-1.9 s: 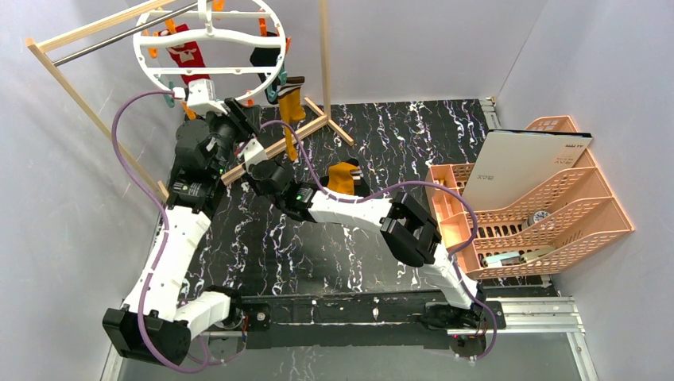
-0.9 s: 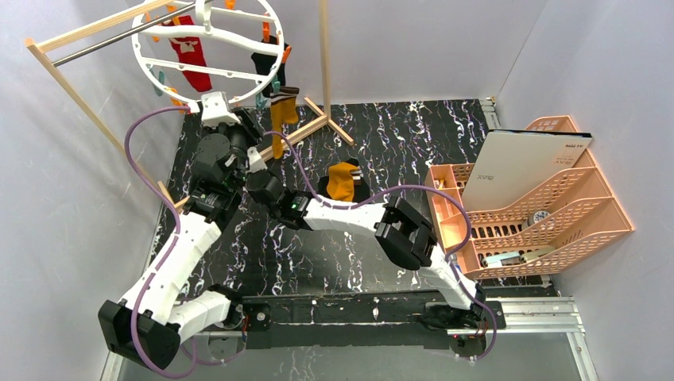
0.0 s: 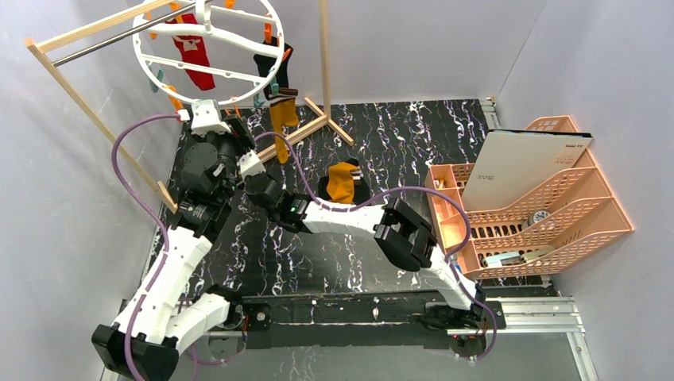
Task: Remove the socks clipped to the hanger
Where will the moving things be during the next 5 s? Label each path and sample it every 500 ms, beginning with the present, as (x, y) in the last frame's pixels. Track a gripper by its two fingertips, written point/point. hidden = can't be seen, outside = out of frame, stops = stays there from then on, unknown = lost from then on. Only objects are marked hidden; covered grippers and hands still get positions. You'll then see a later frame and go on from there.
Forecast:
red sock: hidden (242, 137) (241, 141) (242, 140) (241, 141) (240, 141) (239, 142) (244, 156) (263, 191) (285, 193) (296, 195)
mustard striped sock: (282, 121) (284, 122) (283, 121) (282, 124) (285, 121) (284, 123) (281, 124) (280, 124) (275, 131) (266, 144) (263, 145)
black sock: (275, 71) (281, 72) (275, 72) (279, 72) (279, 72) (280, 72) (278, 73) (279, 74) (280, 81) (288, 100) (292, 106)
red sock: (194, 52) (195, 51) (192, 52) (196, 51) (195, 51) (197, 51) (196, 50) (197, 49) (205, 50) (227, 52) (237, 54)
robot's left gripper: (220, 120)/(241, 118) (216, 119)/(235, 117) (220, 119)/(240, 117) (220, 117)/(239, 116) (223, 114)/(238, 112) (225, 113)/(239, 111) (226, 112)/(234, 111) (224, 107)/(233, 106) (207, 111)/(217, 110) (164, 115)/(205, 107) (149, 124)/(192, 112)
robot's right gripper: (252, 180)/(252, 180) (255, 181)/(255, 181) (255, 180)/(255, 180) (255, 180)/(255, 180) (255, 180)/(255, 180) (255, 180)/(255, 180) (254, 180)/(254, 180) (258, 185)/(258, 185) (292, 199)/(312, 186) (296, 180)/(322, 162) (277, 178)/(295, 155)

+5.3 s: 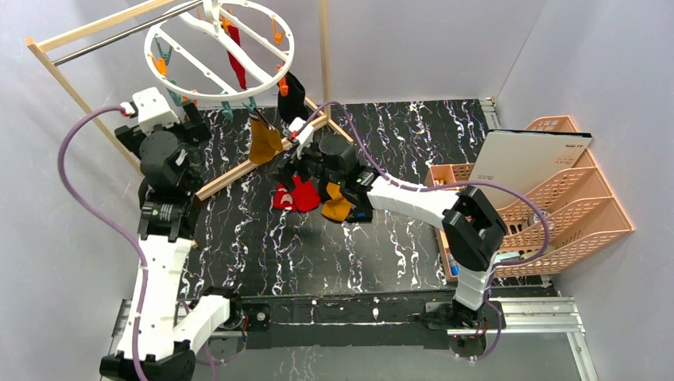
mustard striped sock: (264, 138) (261, 144) (258, 146) (257, 155) (250, 153) (242, 154) stops
black sock: (292, 102) (290, 101) (292, 104) (289, 106) (296, 113) (295, 115) (292, 112) (287, 114) (292, 119) (285, 117) (286, 118)
red sock: (235, 54) (233, 52) (236, 53) (232, 47) (239, 57) (242, 54) (244, 47) (248, 50) stops
robot's left gripper: (141, 128)/(185, 114) (136, 132)/(181, 116) (150, 132)/(194, 119) (166, 137)/(209, 127) (200, 142)/(233, 137) (208, 133)/(243, 127) (219, 120)/(238, 118) (232, 118)/(247, 116) (226, 115)/(240, 113) (217, 111)/(233, 109) (222, 111)/(237, 109)
robot's right gripper: (271, 174)/(287, 152) (265, 174)/(280, 154) (267, 160)/(267, 160) (265, 175)/(265, 175) (249, 177)/(249, 177) (242, 179)/(242, 179) stops

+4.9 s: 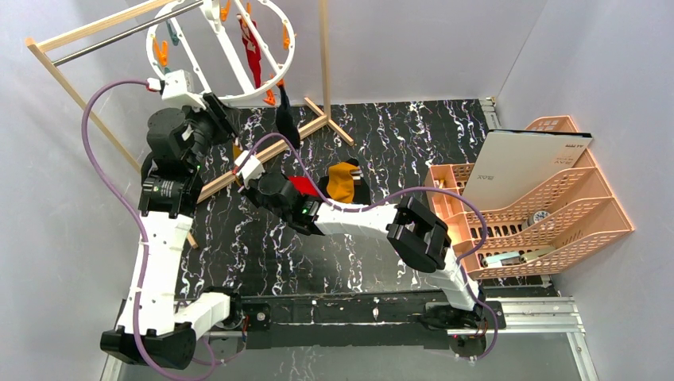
mustard striped sock: (238, 148) (238, 162) (237, 176) (248, 193) (293, 209) (321, 190) (324, 190) stops
black sock: (286, 118) (284, 118) (281, 119) (280, 120) (279, 124) (271, 124) (270, 120) (271, 122) (264, 131) (249, 142) (241, 141)
red sock: (251, 51) (252, 51) (253, 51) (255, 53) (262, 62) (278, 65) (269, 59) (270, 65) (273, 70) (293, 82) (293, 77)
robot's left gripper: (218, 112)/(235, 110) (221, 109)/(235, 107) (225, 107)/(237, 105) (224, 106)/(232, 105) (209, 104)/(218, 103) (161, 112)/(204, 103) (152, 120)/(197, 109) (149, 121)/(195, 110) (189, 113)/(232, 113) (239, 117)/(273, 129) (227, 116)/(260, 123)
robot's right gripper: (244, 181)/(244, 181) (244, 181)/(244, 181) (244, 181)/(244, 181) (244, 181)/(244, 181) (261, 200)/(271, 189) (279, 192)/(303, 173) (269, 166)/(294, 150) (268, 151)/(281, 142) (280, 146)/(280, 146) (252, 172)/(252, 172) (248, 178)/(248, 178)

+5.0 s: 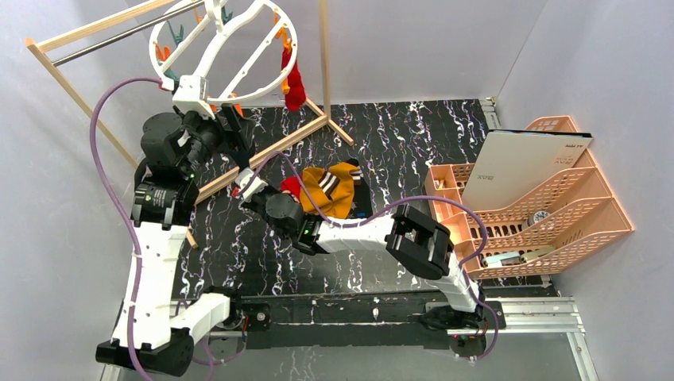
white round clip hanger: (223, 46) (222, 44) (230, 42) (228, 41) (237, 44) stops
black sock: (241, 141) (240, 142) (240, 142) (241, 146) (251, 185) (269, 192) (314, 182) (318, 195) stops
red sock: (293, 77) (291, 80) (297, 75) (303, 81) (300, 77) (312, 86) (299, 80) (310, 82) (301, 74) (306, 74) (299, 76)
robot's left gripper: (224, 117)/(252, 121) (230, 107)/(250, 109) (229, 99)/(244, 99) (236, 97)/(244, 97) (229, 96)/(245, 96) (214, 102)/(245, 102) (182, 110)/(219, 106) (167, 116)/(209, 113) (170, 119)/(213, 116) (172, 119)/(215, 117) (176, 116)/(218, 116)
robot's right gripper: (248, 178)/(248, 178) (249, 177)/(249, 177) (252, 176)/(252, 176) (253, 176)/(253, 176) (253, 176)/(253, 176) (276, 180)/(276, 180) (295, 185)/(318, 169) (319, 141)/(340, 131) (298, 120)/(315, 109) (298, 89)/(309, 83) (305, 109)/(315, 103)

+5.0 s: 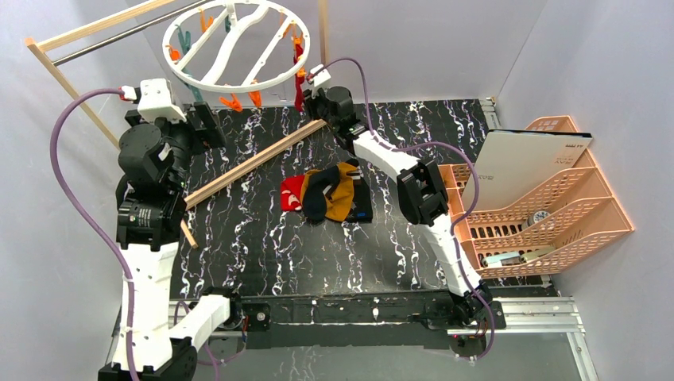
red sock: (299, 76) (299, 73) (294, 68) (296, 67) (297, 71) (307, 81) (310, 90) (310, 90) (310, 89) (308, 86) (306, 82)
robot's left gripper: (171, 117)/(214, 115) (200, 117)/(239, 123) (217, 110)/(252, 111) (225, 97)/(244, 96) (218, 97)/(233, 95) (199, 105)/(214, 102) (179, 102)/(196, 98) (165, 101)/(181, 96) (151, 109)/(177, 98) (155, 123)/(186, 110) (158, 127)/(190, 114)
robot's right gripper: (303, 100)/(310, 96) (316, 119)/(330, 111) (319, 116)/(334, 108) (320, 119)/(335, 111) (320, 119)/(335, 111) (320, 120)/(335, 111) (321, 122)/(335, 114) (322, 127)/(336, 119) (315, 129)/(335, 118) (293, 117)/(313, 105) (293, 114)/(310, 105)

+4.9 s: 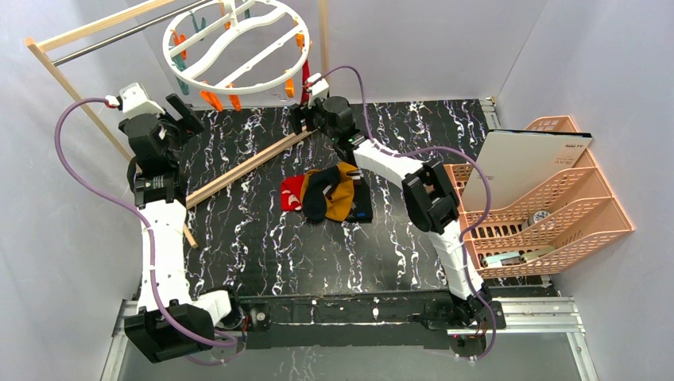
white round clip hanger: (236, 45) (236, 45) (228, 46) (230, 46) (234, 45) (230, 45) (236, 43) (238, 42) (239, 40) (244, 39) (249, 38)
red sock: (305, 83) (306, 79) (305, 86) (304, 94) (298, 106) (275, 129) (265, 134) (262, 136) (271, 131) stops
robot's left gripper: (157, 125)/(189, 112) (158, 127)/(190, 114) (160, 128)/(192, 115) (183, 120)/(215, 113) (205, 115)/(236, 116) (216, 115)/(247, 121) (240, 123)/(264, 134) (233, 109)/(253, 120) (247, 95)/(260, 108) (266, 101)/(277, 118) (255, 103)/(272, 118)
robot's right gripper: (288, 115)/(308, 103) (302, 112)/(307, 109) (310, 118)/(310, 118) (303, 134)/(303, 134) (287, 161)/(287, 161) (272, 188)/(272, 188) (271, 190)/(271, 190) (271, 189)/(271, 189) (271, 188)/(271, 188) (268, 192)/(268, 192) (266, 194)/(266, 194)

